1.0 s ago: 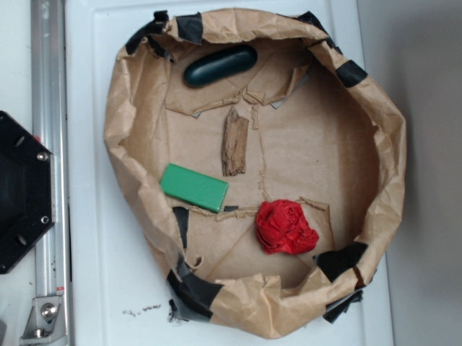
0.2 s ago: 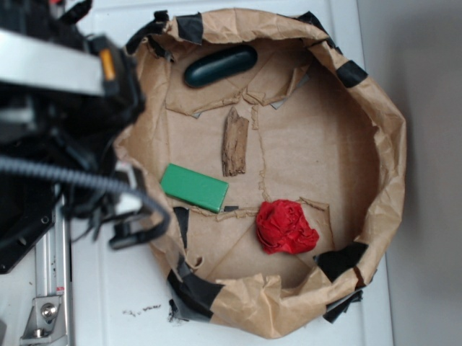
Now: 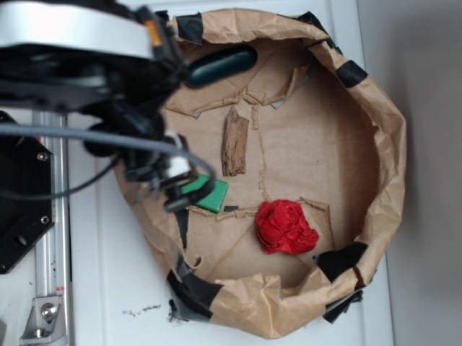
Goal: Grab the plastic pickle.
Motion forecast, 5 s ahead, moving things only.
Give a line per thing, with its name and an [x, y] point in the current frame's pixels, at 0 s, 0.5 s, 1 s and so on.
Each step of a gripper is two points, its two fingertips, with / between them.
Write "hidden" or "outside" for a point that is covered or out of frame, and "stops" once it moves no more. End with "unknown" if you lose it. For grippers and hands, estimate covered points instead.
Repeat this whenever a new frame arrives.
dark green plastic pickle: [220, 66] hidden [220, 66] hidden hidden hidden hidden hidden [219, 79] [214, 81] [211, 79]
brown piece of wood: [235, 143] [235, 143] [235, 143] [235, 143] [235, 143] [233, 143] [230, 144] [226, 145] [222, 144] stops
black robot gripper: [176, 157]/[167, 75] [227, 160]/[222, 79] [252, 169]/[247, 88] [247, 152]/[240, 71] [242, 136]/[233, 54] [240, 128]/[229, 46] [239, 124]/[227, 44] [238, 121]/[224, 41] [235, 118]/[222, 43] [225, 109]/[215, 55] [222, 108]/[210, 56]

